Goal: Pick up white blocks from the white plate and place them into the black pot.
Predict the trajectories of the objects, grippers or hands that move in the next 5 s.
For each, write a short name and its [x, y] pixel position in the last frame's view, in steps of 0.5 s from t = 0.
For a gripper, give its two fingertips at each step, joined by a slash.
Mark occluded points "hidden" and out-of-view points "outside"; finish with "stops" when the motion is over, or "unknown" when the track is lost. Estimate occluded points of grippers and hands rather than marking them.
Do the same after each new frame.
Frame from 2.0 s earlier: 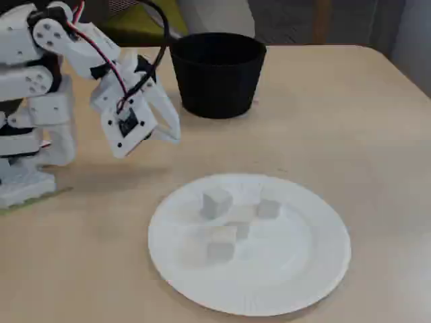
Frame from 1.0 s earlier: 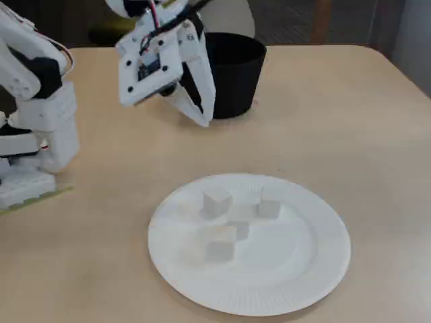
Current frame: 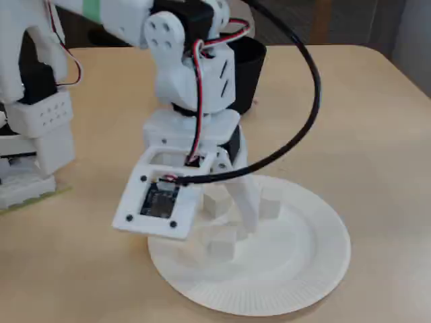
white block: [221, 244] [221, 244] [241, 203] [275, 134] [287, 57] [247, 1] hidden hidden hidden hidden hidden
gripper: [194, 224]/[249, 232] [198, 241]/[250, 251] [214, 246]/[260, 252] [224, 249]/[241, 251] [302, 57]/[315, 42] [231, 30]/[236, 19] [226, 55]/[238, 35] [237, 66]/[237, 66] [218, 172]/[218, 172] [207, 203]/[259, 204] [213, 223]/[266, 227]

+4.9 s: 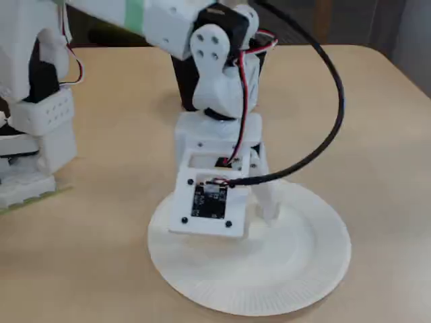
white block: [238, 223] hidden [319, 94] [267, 39] [225, 20] hidden hidden hidden hidden hidden hidden
white block: [270, 203] [270, 203] [270, 203] [270, 203] [270, 203] [270, 203] [270, 203] [270, 203] [270, 203] hidden [336, 104]
gripper: [210, 219]/[264, 224] [223, 226]/[250, 228] [271, 196]/[289, 194] outside [218, 37]/[223, 27] [214, 38]/[223, 18] [225, 103]/[225, 103] [229, 160]/[255, 154] [241, 187]/[280, 184] [255, 208]/[294, 208] [285, 204]/[301, 201]

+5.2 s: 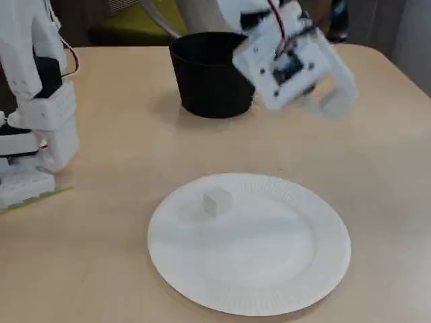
white block: [336, 104] hidden [217, 16] [219, 41] hidden hidden hidden hidden hidden hidden hidden
gripper: [334, 113]/[349, 101] outside [220, 23]/[222, 11] [218, 51]/[224, 28] [232, 73]/[232, 73] [189, 165]/[189, 165] [225, 171]/[225, 171] [217, 178]/[246, 160] [201, 195]/[243, 175] [194, 208]/[238, 188] [203, 209]/[228, 196]

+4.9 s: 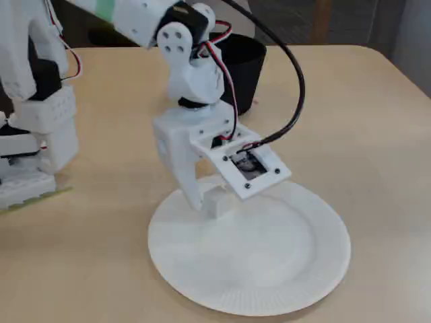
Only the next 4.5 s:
white block: [218, 202] [231, 188] [294, 124] hidden [236, 28] [232, 60] hidden hidden hidden hidden
gripper: [201, 209]/[230, 194] [204, 209]/[219, 201] [308, 85]/[320, 69] outside [233, 34]/[236, 21] [224, 40]/[229, 12] outside [190, 90]/[190, 90] [178, 144]/[178, 144] [180, 145]/[180, 145]

